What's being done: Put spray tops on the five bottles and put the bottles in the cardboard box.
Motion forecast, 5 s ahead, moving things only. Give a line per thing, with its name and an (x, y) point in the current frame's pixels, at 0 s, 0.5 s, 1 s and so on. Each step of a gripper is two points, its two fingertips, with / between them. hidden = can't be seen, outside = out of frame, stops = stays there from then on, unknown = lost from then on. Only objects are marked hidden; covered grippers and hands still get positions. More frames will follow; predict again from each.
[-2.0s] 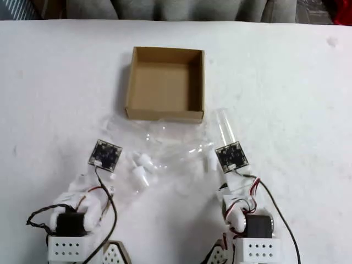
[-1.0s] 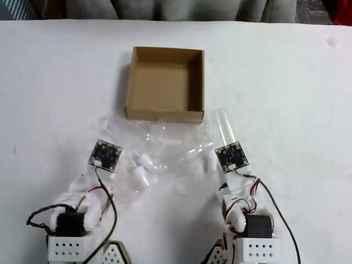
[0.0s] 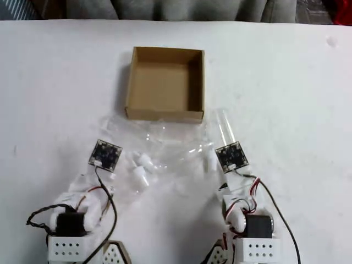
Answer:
clear plastic bottle: (121, 184) (123, 183) (123, 183) (115, 188) (115, 188) (115, 188) (112, 189) (109, 190) (105, 188) (97, 174) (96, 167)
left gripper: (111, 169)/(106, 167) (116, 170)/(111, 167) (115, 167)/(109, 165) (106, 162)/(98, 160) (104, 150)/(97, 148) (110, 173)/(102, 170) (114, 176)/(100, 174) (119, 179)/(97, 178) (120, 178)/(94, 176) (113, 159)/(88, 158) (114, 152)/(78, 158)
right gripper: (222, 171)/(227, 169) (222, 171)/(227, 169) (226, 171)/(232, 169) (229, 171)/(234, 169) (229, 171)/(234, 169) (229, 171)/(234, 169) (229, 171)/(234, 169) (229, 171)/(234, 169) (230, 171)/(235, 169) (234, 171)/(239, 169) (234, 171)/(239, 169)

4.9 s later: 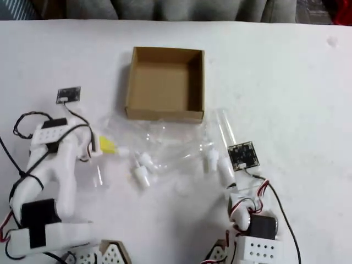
clear plastic bottle: (96, 167) (95, 170) (95, 170) (95, 172) (95, 173) (94, 173) (90, 173) (81, 171) stops
left gripper: (115, 152)/(79, 158) (111, 150)/(78, 157) (108, 152)/(78, 157) (109, 159)/(80, 162) (109, 158)/(82, 164) (110, 156)/(83, 163) (104, 157)/(82, 162) (94, 154)/(71, 160) stops
right gripper: (234, 171)/(239, 169) (234, 171)/(239, 169) (234, 171)/(239, 169) (234, 171)/(239, 169) (234, 171)/(239, 169) (234, 171)/(239, 169) (234, 171)/(239, 169) (247, 164)/(253, 163) (223, 148)/(233, 145) (172, 158)/(181, 147) (137, 180)/(148, 168)

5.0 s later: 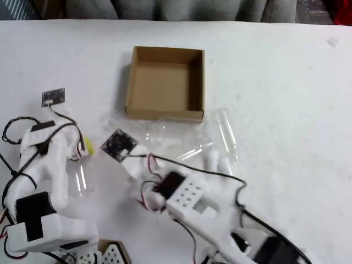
white spray top with tube: hidden hidden hidden hidden hidden (277, 187) (281, 187) (283, 186) (283, 186) (283, 186) (286, 185)
clear plastic bottle: (226, 135) (226, 135) (226, 135) (226, 135) (228, 134) (236, 133) stops
right gripper: (137, 180)/(148, 168) (137, 182)/(148, 171) (138, 178)/(146, 170) (205, 170)/(213, 164) (268, 183)/(276, 177) (284, 192)/(293, 185) (288, 192)/(297, 185) (295, 188)/(305, 191) (301, 191)/(308, 200) (301, 195)/(306, 204) (302, 188)/(311, 199)

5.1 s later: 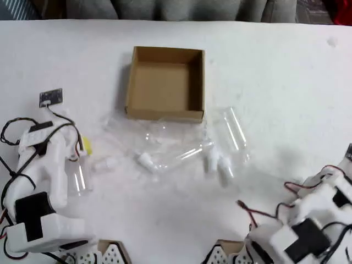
white spray top with tube: (287, 184) (293, 178) (293, 178) (295, 177) (298, 171) (301, 165) (303, 161) (303, 161) (302, 161) (299, 159) (299, 156)
right gripper: (303, 186)/(312, 197) (309, 183)/(317, 194) (308, 182)/(317, 193) (310, 178)/(318, 191) (314, 170)/(322, 184) (318, 157)/(324, 174) (313, 150)/(319, 169) (306, 152)/(313, 169) (304, 153)/(311, 168) (300, 154)/(306, 166) (296, 155)/(303, 162)

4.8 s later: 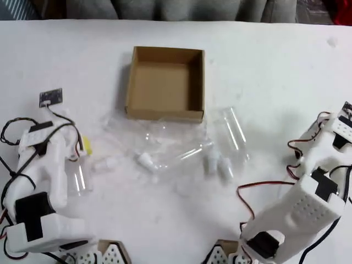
clear plastic bottle: (78, 171) (78, 170) (78, 170) (78, 170) (78, 170) (79, 169) (83, 147) (95, 140) (100, 131) (108, 128) (119, 134)
white spray top with tube: (298, 157) (299, 153) (278, 139) (224, 120) (170, 102) (177, 102) (185, 91) (181, 86) (181, 85) (190, 72) (201, 67)
left gripper: (90, 154)/(68, 160) (90, 153)/(68, 159) (90, 153)/(68, 159) (90, 153)/(68, 159) (90, 153)/(68, 159) (91, 152)/(69, 157) (97, 131)/(74, 134) (111, 128)/(86, 127) (116, 117)/(90, 116) (127, 110)/(99, 109) (140, 121)/(113, 115)
right gripper: (296, 155)/(303, 163) (295, 155)/(303, 161) (272, 137)/(281, 141) (217, 124)/(229, 123) (162, 110)/(176, 105) (168, 104)/(183, 101) (177, 90)/(194, 86) (174, 83)/(190, 80) (173, 81)/(190, 78) (188, 61)/(202, 63) (203, 51)/(216, 61)

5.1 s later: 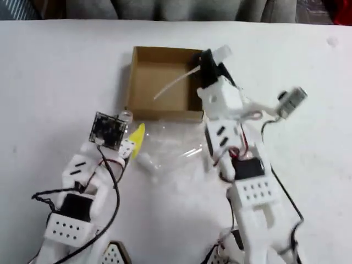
clear plastic bottle: (122, 135) (122, 138) (123, 141) (123, 143) stops
white spray top with tube: (203, 66) (192, 76) (180, 86) (170, 93) (170, 87) (166, 87) (157, 93) (147, 100) (138, 107) (134, 114) (132, 120)
left gripper: (143, 124)/(116, 116) (143, 127)/(117, 119) (144, 130)/(118, 122) (144, 132)/(119, 124) stops
right gripper: (206, 50)/(219, 61) (193, 60)/(208, 71) (181, 71)/(197, 80) (169, 78)/(186, 87) (169, 71)/(185, 80) (164, 72)/(181, 79) (154, 81)/(170, 85) (142, 90)/(158, 92) (130, 99)/(146, 99) (139, 98)/(154, 97) (152, 94)/(167, 93)

